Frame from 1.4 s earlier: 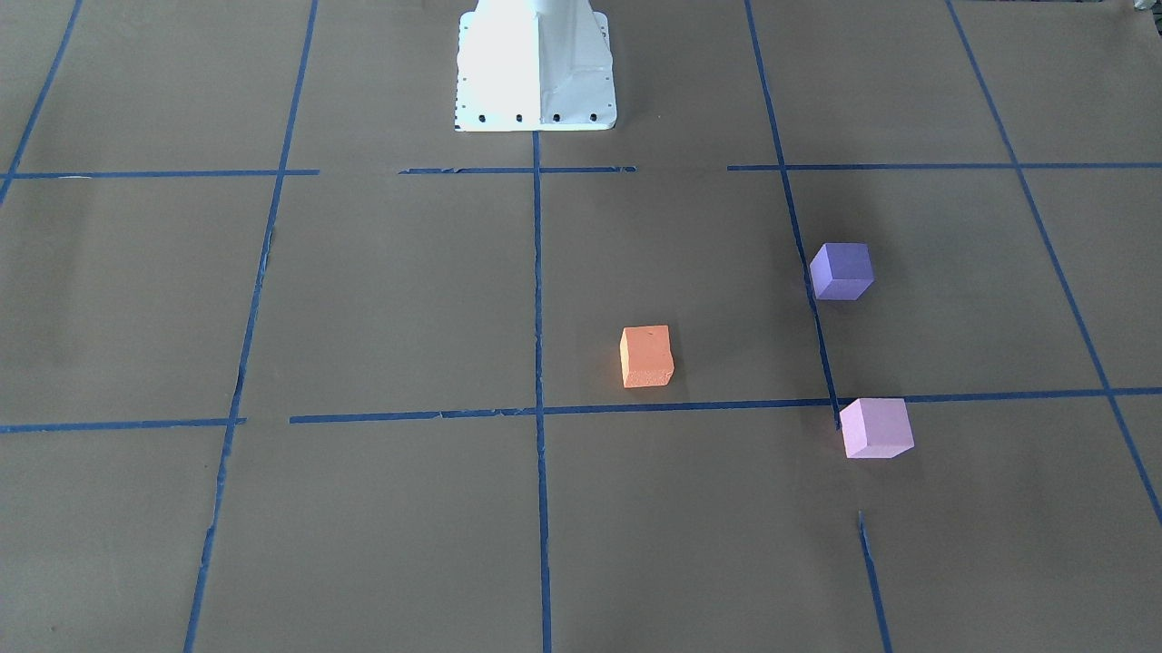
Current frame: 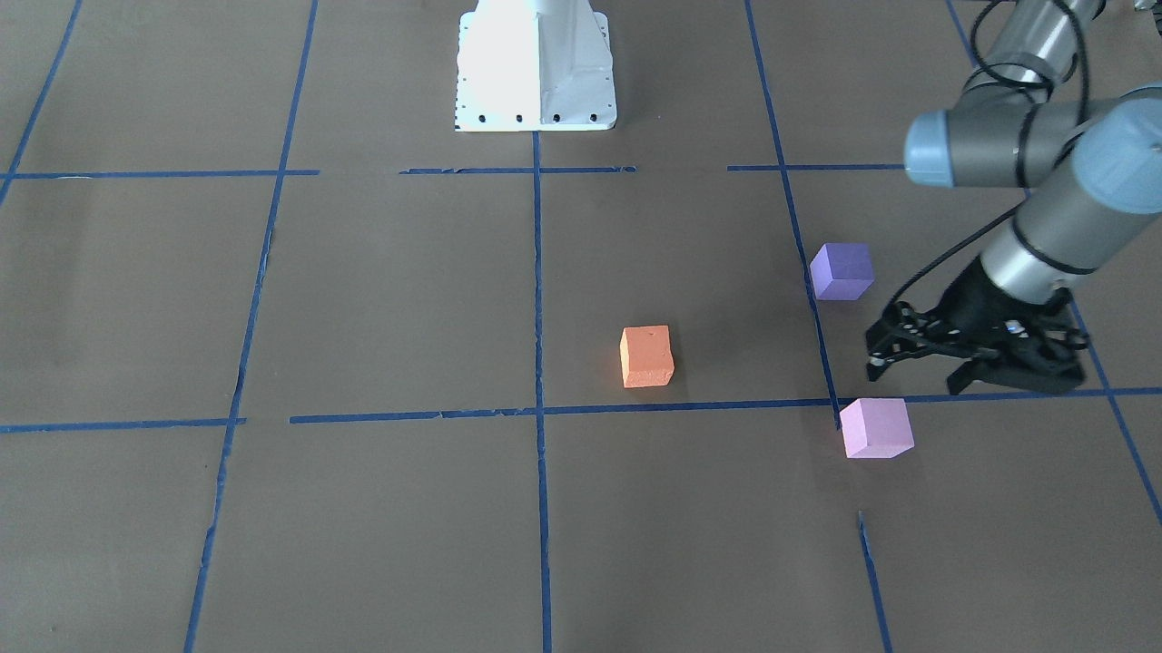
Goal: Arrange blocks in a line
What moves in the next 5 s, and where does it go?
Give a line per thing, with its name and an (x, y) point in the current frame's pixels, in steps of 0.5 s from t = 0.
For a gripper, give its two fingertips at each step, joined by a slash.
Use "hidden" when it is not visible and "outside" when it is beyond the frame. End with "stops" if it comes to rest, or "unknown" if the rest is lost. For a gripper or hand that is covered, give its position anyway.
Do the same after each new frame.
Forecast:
orange block: (646, 355) (646, 355) (667, 354) (690, 352) (721, 349) (854, 333) (857, 336) stops
robot's left gripper: (946, 388)/(872, 373) (748, 384)/(680, 379) (681, 361)/(617, 360) (672, 354)/(616, 354) (740, 343)/(704, 342) (870, 330)/(834, 326) (870, 335)/(835, 333) (881, 342)/(823, 339) (982, 344)/(911, 339) outside outside

